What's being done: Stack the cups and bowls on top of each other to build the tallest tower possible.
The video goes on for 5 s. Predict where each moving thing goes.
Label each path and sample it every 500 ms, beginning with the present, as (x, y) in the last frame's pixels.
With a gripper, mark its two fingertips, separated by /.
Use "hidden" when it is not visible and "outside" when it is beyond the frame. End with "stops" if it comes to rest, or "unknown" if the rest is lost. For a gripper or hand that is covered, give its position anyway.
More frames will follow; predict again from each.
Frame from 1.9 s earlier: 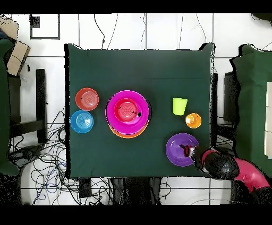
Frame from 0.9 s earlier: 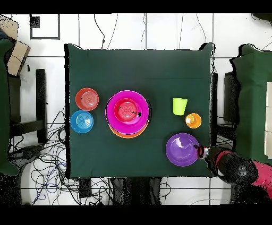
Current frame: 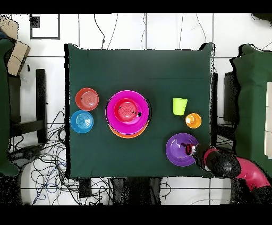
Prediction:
purple bowl: (182, 149) (182, 149) (183, 150) (185, 150) (186, 150) (186, 149) (186, 149) (187, 150) stops
gripper: (184, 144)/(190, 144) (188, 145)/(195, 145) (191, 144)/(197, 144) (192, 141)/(198, 142) (195, 142)/(202, 143) (201, 141)/(208, 142) (197, 140)/(204, 141) (189, 140)/(196, 140) (189, 140)/(195, 141) (195, 140)/(202, 141) (192, 128)/(200, 127)

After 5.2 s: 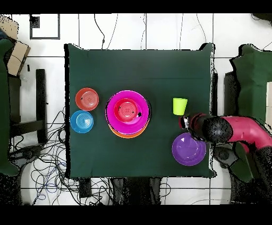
gripper: (184, 120)/(192, 118) (172, 102)/(180, 100) (181, 101)/(189, 100) (186, 103)/(194, 103) (194, 102)/(202, 101) (201, 102)/(211, 102) (197, 105)/(206, 105) (191, 112)/(199, 112) (191, 118)/(199, 118) (194, 121)/(202, 122) (196, 121)/(204, 122)

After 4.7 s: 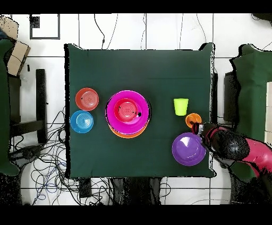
gripper: (194, 122)/(202, 123) (199, 119)/(207, 120) (204, 106)/(212, 107) (194, 98)/(203, 98) (192, 100)/(200, 100) (192, 100)/(200, 101) (193, 100)/(194, 101) (195, 103)/(195, 103) (193, 103)/(198, 104) (194, 102)/(202, 103) (198, 112)/(206, 113)

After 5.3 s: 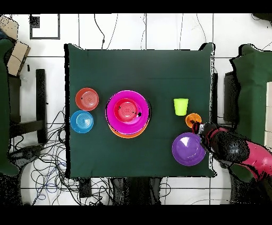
purple bowl: (189, 149) (189, 149) (189, 149) (189, 149) (188, 154) (188, 157) stops
orange cup: (193, 121) (193, 121) (193, 125) (192, 125) (192, 129) (190, 128) (185, 129) (186, 128) (181, 123) (172, 120) (165, 121)
gripper: (196, 120)/(204, 121) (187, 126)/(194, 127) (182, 129)/(189, 129) (182, 129)/(189, 130) (185, 129)/(185, 129) (185, 128)/(185, 128) (188, 129)/(188, 129) (189, 129)/(189, 129) (185, 124)/(185, 124) (174, 120)/(174, 120) (165, 122)/(165, 122)

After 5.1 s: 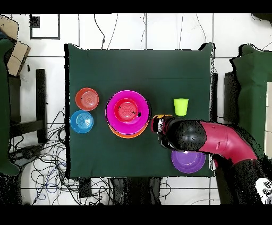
orange cup: (164, 121) (156, 127) (144, 129) (143, 129) (142, 130) hidden hidden hidden hidden hidden hidden
gripper: (165, 122)/(165, 122) (155, 128)/(155, 128) (141, 129)/(141, 129) (140, 131)/(140, 131) (139, 130)/(139, 130) (133, 119)/(133, 119) (131, 114)/(131, 114) (131, 112)/(139, 116) (134, 113)/(143, 117) (141, 109)/(149, 113) (142, 109)/(150, 113)

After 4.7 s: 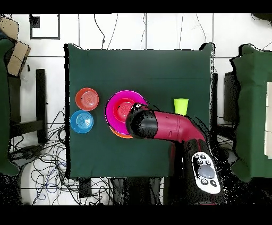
gripper: (143, 107)/(151, 111) (142, 109)/(150, 113) (141, 109)/(149, 113) (140, 110)/(148, 114) (134, 111)/(142, 115) (136, 112)/(144, 116) (137, 113)/(145, 117) (130, 115)/(139, 120) (137, 114)/(145, 119) (147, 116)/(155, 121) (141, 121)/(149, 125)

